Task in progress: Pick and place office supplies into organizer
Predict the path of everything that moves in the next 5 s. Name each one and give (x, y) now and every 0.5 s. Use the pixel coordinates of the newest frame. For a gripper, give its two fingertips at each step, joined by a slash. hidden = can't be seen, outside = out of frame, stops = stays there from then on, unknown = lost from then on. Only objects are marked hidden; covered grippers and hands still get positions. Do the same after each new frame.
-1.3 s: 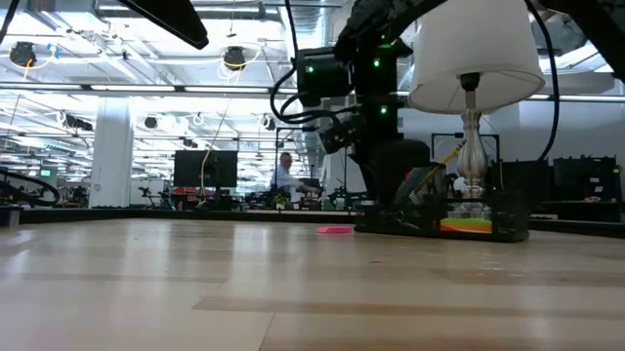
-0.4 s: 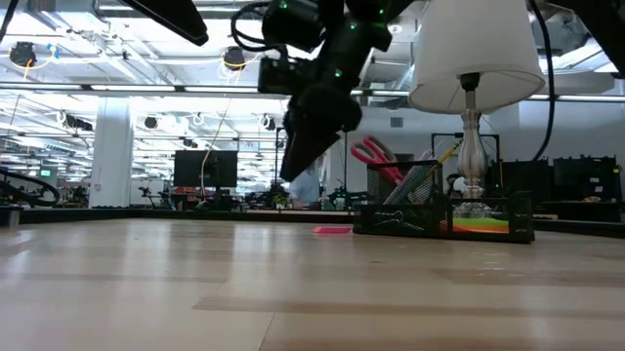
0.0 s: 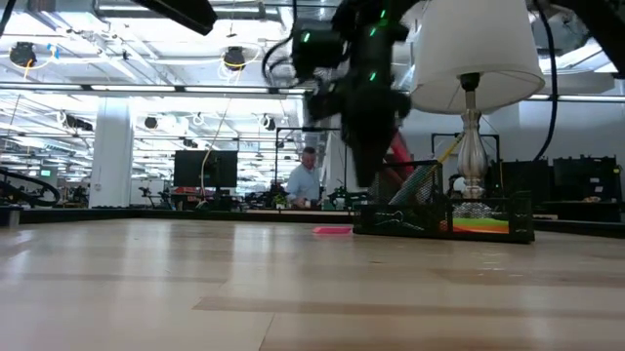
pink eraser: (332, 230) (332, 230) (332, 230) (332, 230) (332, 230) (332, 230) (331, 230) (330, 230) (322, 229) (321, 220) (375, 188)
robot's left gripper: (211, 33)/(214, 26) (231, 87)/(246, 81) (305, 174)/(319, 171) (320, 184)/(332, 178) (332, 222)/(345, 223) (330, 245)/(342, 246) (329, 259)/(342, 261) (329, 260)/(343, 261) (331, 261)/(335, 261) (327, 221)/(330, 221) (404, 146)/(407, 145)
robot's right gripper: (363, 189)/(359, 190) (416, 19)/(407, 36) outside outside outside/(622, 108) outside outside/(623, 143) outside outside outside outside

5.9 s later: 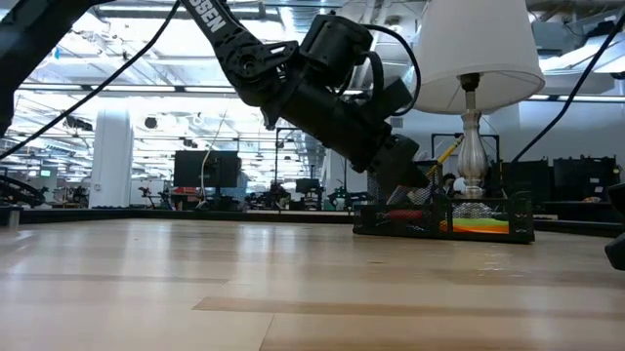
robot's left gripper: (420, 175)/(428, 181) (421, 125)/(432, 129) outside (177, 25)/(159, 5) (166, 59)/(156, 48) (152, 44)/(136, 29) (149, 85)/(133, 73) stops
robot's right gripper: outside outside outside outside/(499, 12) (490, 64)/(475, 77) (511, 70)/(494, 82) (512, 88)/(495, 99) (511, 92)/(494, 98) (515, 96)/(499, 107) (542, 50)/(520, 64) (533, 77)/(513, 88)

